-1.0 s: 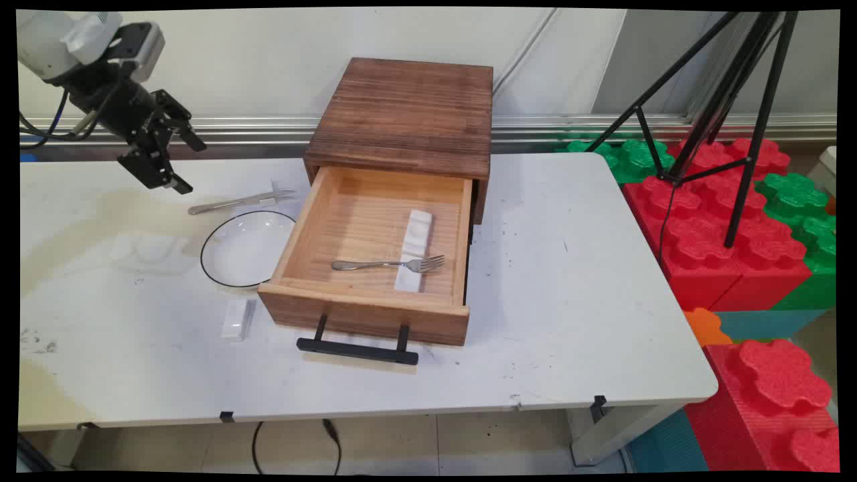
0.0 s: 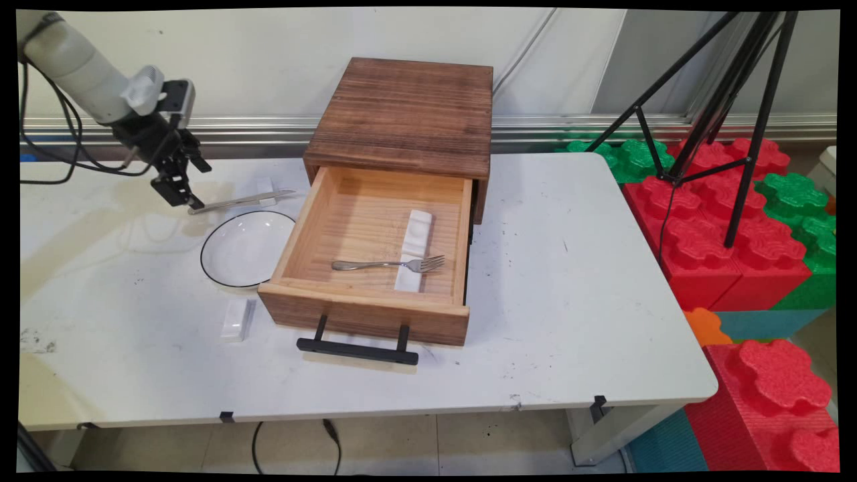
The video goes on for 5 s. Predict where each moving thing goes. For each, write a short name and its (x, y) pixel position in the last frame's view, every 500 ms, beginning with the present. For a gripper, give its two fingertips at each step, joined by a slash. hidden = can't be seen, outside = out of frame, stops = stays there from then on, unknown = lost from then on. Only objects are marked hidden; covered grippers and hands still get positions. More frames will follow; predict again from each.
silver table knife: (242, 201) (242, 201) (242, 201) (241, 199) (238, 195) (235, 190) (231, 181) (226, 165) (235, 154) (272, 154) (332, 166)
black robot gripper: (200, 208)/(208, 170) (214, 216)/(222, 181) (225, 219)/(232, 189) (231, 214)/(238, 194) (231, 206)/(236, 191) (231, 198)/(235, 188) (228, 187)/(232, 180) (221, 172)/(225, 165) (229, 162)/(233, 154) (265, 163)/(269, 154) (323, 177)/(327, 167)

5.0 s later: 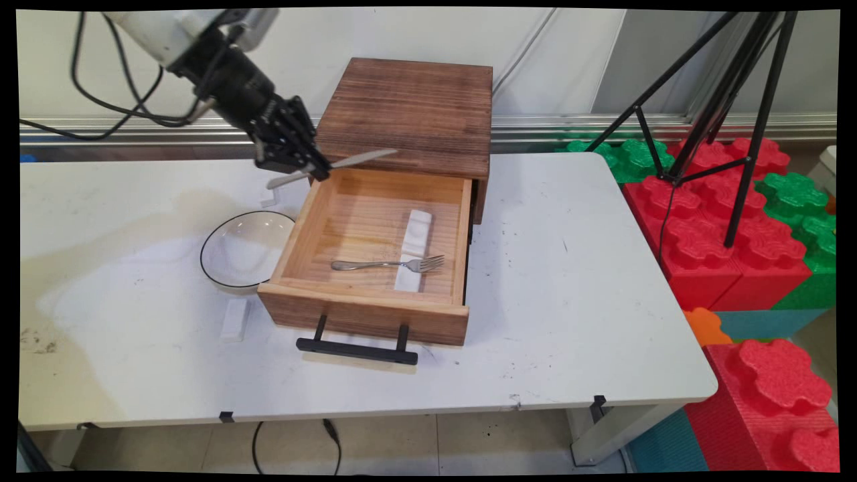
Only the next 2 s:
silver table knife: (332, 166) (368, 180) (384, 195) (383, 207) (382, 218)
black robot gripper: (323, 177)/(327, 167) (360, 189)/(364, 180) (376, 202)/(379, 194) (378, 214)/(380, 206) (379, 224)/(382, 216)

